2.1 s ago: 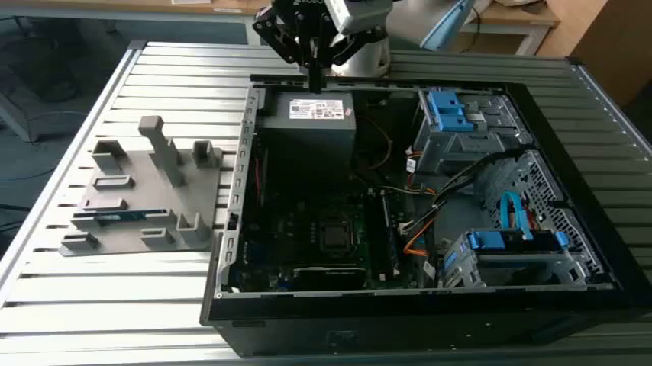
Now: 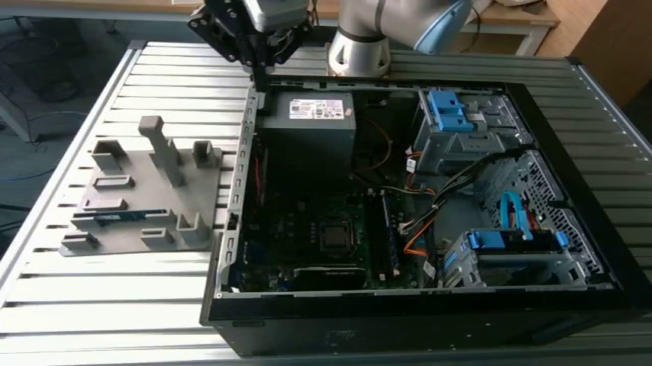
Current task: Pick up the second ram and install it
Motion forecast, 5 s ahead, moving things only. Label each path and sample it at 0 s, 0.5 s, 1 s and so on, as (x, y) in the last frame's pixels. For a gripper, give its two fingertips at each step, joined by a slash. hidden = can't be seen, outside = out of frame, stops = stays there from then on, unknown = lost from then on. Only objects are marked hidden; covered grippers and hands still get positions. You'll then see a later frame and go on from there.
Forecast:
gripper: (265, 87)/(265, 87) (248, 87)/(248, 87) (231, 86)/(231, 86) (214, 86)/(214, 86) (200, 86)/(200, 86) (185, 85)/(185, 85) (171, 85)/(171, 85) (158, 85)/(158, 85) (146, 85)/(145, 84) (134, 84)/(134, 84) (123, 84)/(122, 84)

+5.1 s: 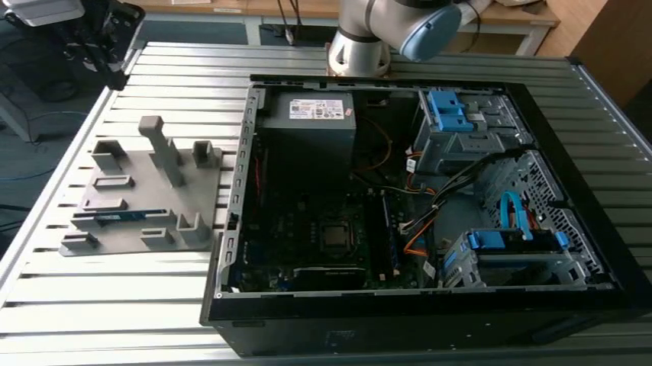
gripper: (120, 84)/(120, 84) (107, 84)/(107, 84) (97, 84)/(97, 84) (87, 84)/(87, 84) (78, 84)/(78, 84) (71, 86)/(71, 86) (64, 92)/(64, 92) (63, 102)/(63, 102) (66, 110)/(65, 110) (69, 116)/(69, 116) (71, 120)/(71, 120)

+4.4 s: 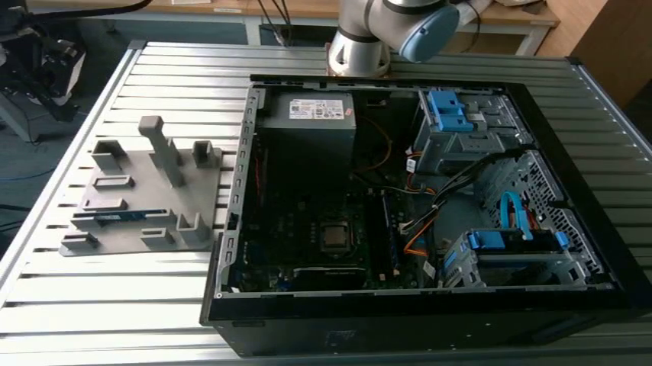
gripper: (68, 115)/(68, 115) (71, 119)/(70, 119) (73, 123)/(72, 123) (74, 126)/(74, 126) (75, 128)/(75, 128) (75, 130)/(75, 130) (76, 132)/(76, 132) (76, 134)/(76, 134) stops

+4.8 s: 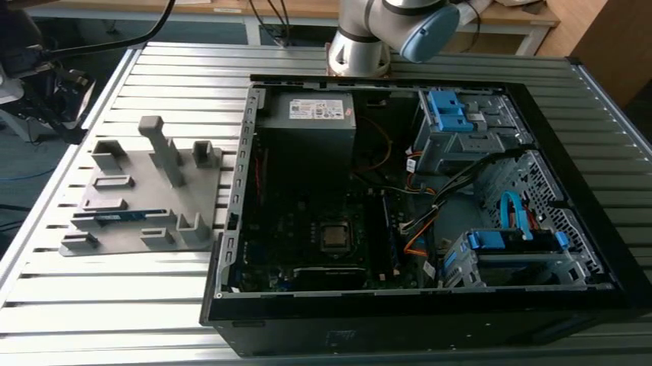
gripper: (77, 138)/(77, 138) (77, 139)/(77, 139) (77, 141)/(77, 141) (77, 142)/(77, 142) (78, 144)/(78, 144) (79, 146)/(79, 146) (82, 150)/(82, 150) (84, 153)/(84, 153) (87, 157)/(86, 157) (89, 160)/(88, 160) (90, 162)/(90, 162)

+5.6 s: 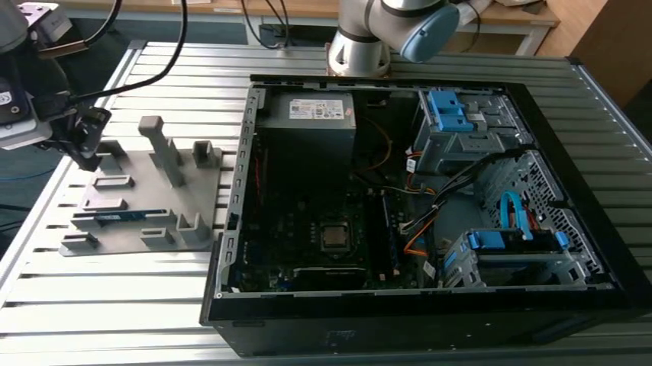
gripper: (92, 165)/(92, 165) (95, 169)/(95, 169) (98, 173)/(98, 173) (101, 178)/(101, 177) (103, 180)/(103, 180) (104, 182)/(104, 182) (106, 185)/(106, 185) (107, 187)/(107, 187) (110, 190)/(109, 190) (111, 193)/(111, 193) (113, 197)/(113, 197)

